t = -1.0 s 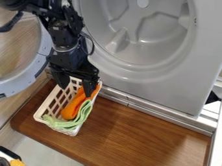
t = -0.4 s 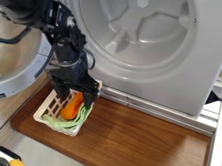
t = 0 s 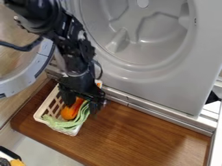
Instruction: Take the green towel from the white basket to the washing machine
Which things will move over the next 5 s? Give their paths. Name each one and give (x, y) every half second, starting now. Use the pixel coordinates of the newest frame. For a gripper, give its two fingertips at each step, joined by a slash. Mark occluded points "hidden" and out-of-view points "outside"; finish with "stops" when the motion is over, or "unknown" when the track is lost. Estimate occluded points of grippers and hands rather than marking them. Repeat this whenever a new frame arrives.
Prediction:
green towel: (72, 119) (71, 112) (70, 106) (65, 93) (66, 95) (79, 106) (82, 109) (82, 109) (82, 109) (81, 110) (87, 106)
orange towel: (78, 103) (78, 93) (78, 83) (72, 67) (73, 74) (71, 101) (69, 108) stops
black robot gripper: (69, 106)/(94, 115) (69, 98)/(86, 104) (69, 90)/(78, 93) (62, 76)/(68, 78) (63, 76)/(70, 78) (58, 80)/(74, 82) (60, 92)/(83, 96) (66, 104)/(92, 109) (78, 107)/(103, 114) (86, 107)/(96, 109) (85, 98)/(91, 99)

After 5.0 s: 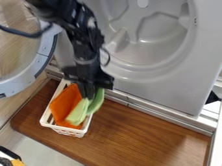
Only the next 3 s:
green towel: (87, 106) (107, 62) (119, 59) (131, 57) (133, 55) (134, 60) (140, 70)
black robot gripper: (85, 98)/(91, 99) (101, 54)/(107, 56) (109, 55)/(114, 56) (116, 56)/(121, 57) (114, 52)/(126, 53) (104, 52)/(126, 55) (97, 43)/(122, 47)

